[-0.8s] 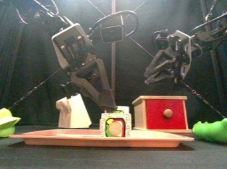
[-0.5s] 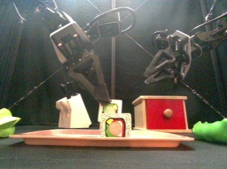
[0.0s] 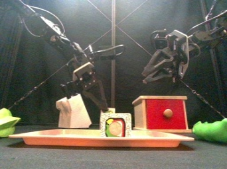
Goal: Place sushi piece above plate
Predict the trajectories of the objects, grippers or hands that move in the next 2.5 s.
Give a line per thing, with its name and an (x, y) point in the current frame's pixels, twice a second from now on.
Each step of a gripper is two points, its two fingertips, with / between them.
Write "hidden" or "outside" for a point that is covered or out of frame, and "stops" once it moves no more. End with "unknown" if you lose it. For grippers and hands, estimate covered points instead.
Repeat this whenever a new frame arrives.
white sushi piece with green filling: (108, 116) hidden hidden (105, 125) stops
left gripper: (106, 111)/(105, 111) (105, 116)/(104, 115) (104, 120)/(103, 119) (101, 123)/(100, 122) (98, 125)/(100, 121) (98, 117)/(100, 115)
right gripper: (143, 74)/(143, 82) (140, 77)/(141, 85) (137, 81)/(139, 88) (137, 82)/(138, 89) (136, 81)/(138, 88) (135, 81)/(136, 88)

